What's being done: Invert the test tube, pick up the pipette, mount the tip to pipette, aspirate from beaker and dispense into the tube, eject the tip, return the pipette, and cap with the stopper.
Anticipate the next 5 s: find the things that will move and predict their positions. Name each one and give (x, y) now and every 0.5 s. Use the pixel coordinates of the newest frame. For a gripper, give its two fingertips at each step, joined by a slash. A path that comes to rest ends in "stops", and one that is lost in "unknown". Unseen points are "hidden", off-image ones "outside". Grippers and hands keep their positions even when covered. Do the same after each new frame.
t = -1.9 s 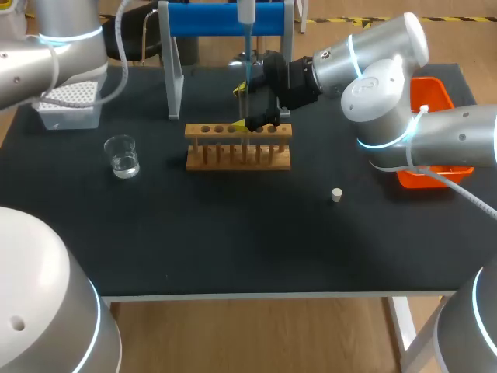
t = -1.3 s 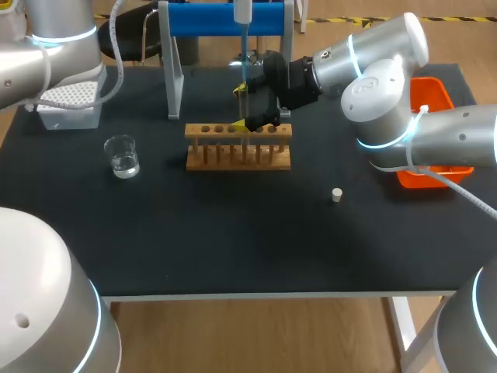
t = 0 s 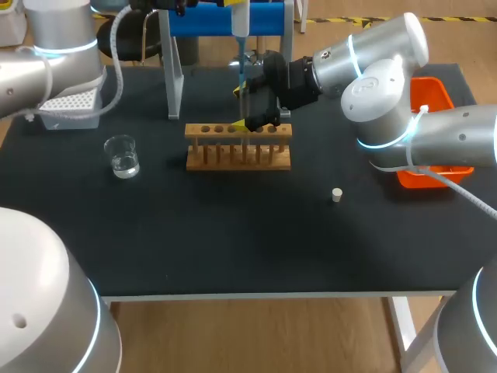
white pipette with blue tip: (241, 23) (242, 21) (242, 20) (243, 19) (244, 23) (244, 26) (245, 31) (246, 34) (246, 34) (246, 36) (244, 38)
robot's left gripper: outside outside outside outside outside outside outside/(251, 3) outside/(252, 7) outside/(253, 6) (256, 0)/(252, 7) (254, 4)/(250, 11)

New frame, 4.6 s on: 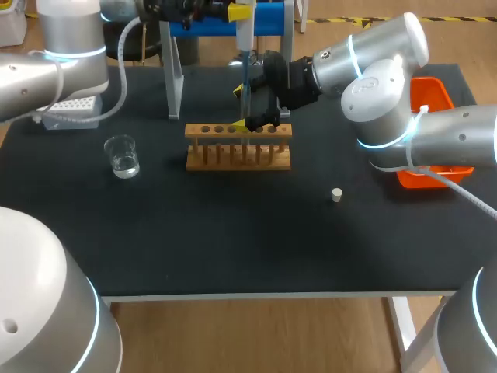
robot's right gripper: (231, 126)/(232, 97) (231, 126)/(232, 97) (231, 126)/(232, 97) (231, 126)/(232, 97) (231, 126)/(232, 97) (231, 126)/(232, 97) (238, 123)/(239, 94) (254, 120)/(256, 89) (271, 115)/(273, 84) (281, 106)/(284, 76) (301, 73)/(305, 49)

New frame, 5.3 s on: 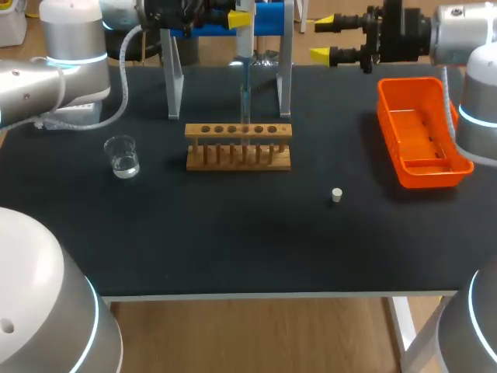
robot's right gripper: (307, 52)/(310, 29) (306, 14)/outside outside outside outside outside outside outside outside outside outside

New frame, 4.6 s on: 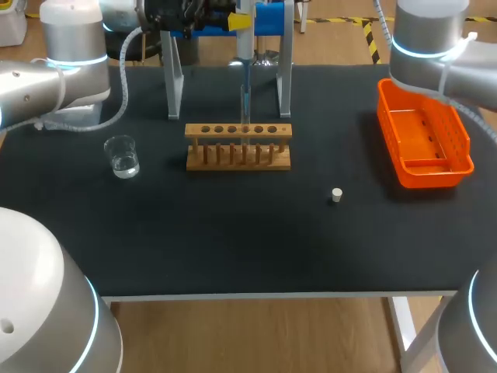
robot's right gripper: outside outside outside outside (301, 9)/outside (298, 74)/(297, 43) (274, 105)/(275, 76) (258, 111)/(259, 83) (240, 113)/(242, 86) (232, 121)/(236, 94) (228, 125)/(232, 97)

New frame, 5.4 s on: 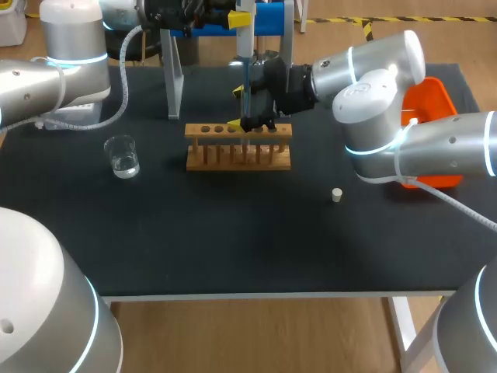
white pipette with blue tip: (245, 41) (246, 38) (247, 36) (248, 32) (250, 27) (248, 21) (232, 19) (216, 16) (201, 61) (214, 85) (217, 87)
robot's left gripper: (255, 8)/(251, 15) (255, 8)/(251, 15) (255, 4)/(252, 11) outside/(255, 5) outside outside outside outside (201, 33)/(199, 42) (222, 54)/(222, 64) (225, 56)/(225, 65)

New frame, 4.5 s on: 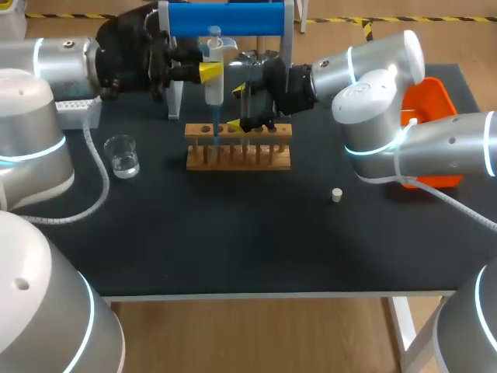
white pipette with blue tip: (214, 85) (217, 87) (231, 93) (240, 98) (240, 100) stops
robot's left gripper: (222, 54)/(222, 64) (225, 56)/(225, 65) (239, 64)/(239, 74) (252, 71)/(251, 81) (249, 74)/(248, 83) stops
robot's right gripper: (226, 125)/(231, 97) (226, 125)/(231, 97) (226, 125)/(231, 97) (226, 125)/(231, 97) (227, 125)/(232, 97) (249, 121)/(253, 92) (270, 128)/(270, 97) (281, 134)/(278, 100) (262, 128)/(259, 97) (244, 119)/(242, 96) (235, 110)/(234, 92)

